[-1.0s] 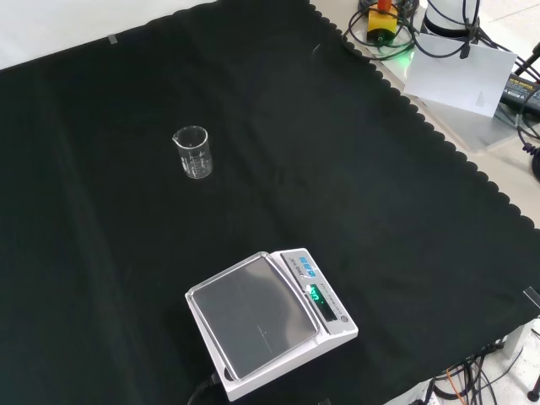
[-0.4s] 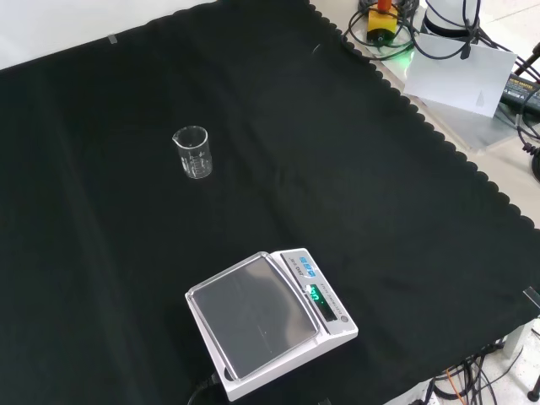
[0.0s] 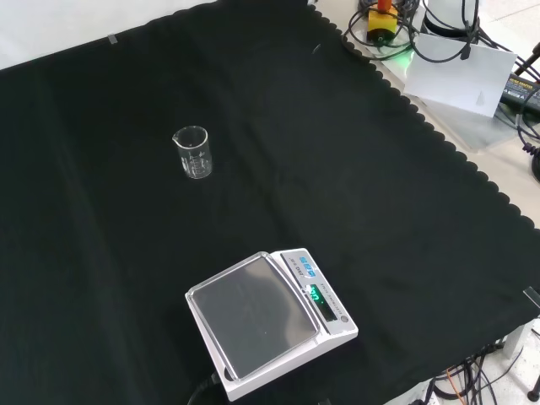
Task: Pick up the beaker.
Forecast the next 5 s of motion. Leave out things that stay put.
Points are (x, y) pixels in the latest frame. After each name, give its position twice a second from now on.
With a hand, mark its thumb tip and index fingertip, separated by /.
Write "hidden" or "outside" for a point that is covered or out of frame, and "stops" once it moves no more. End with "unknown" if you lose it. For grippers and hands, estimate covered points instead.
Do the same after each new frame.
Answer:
white five-fingered robot hand: outside (271, 60)/(187, 38) (246, 73)/(166, 52) (233, 103)/(156, 85) (217, 126)/(143, 111) (210, 140)/(139, 128) (212, 147)/(142, 138) (213, 158)/(147, 154) (211, 158)/(158, 157) (216, 160)/(176, 156) (215, 159)/(175, 154)

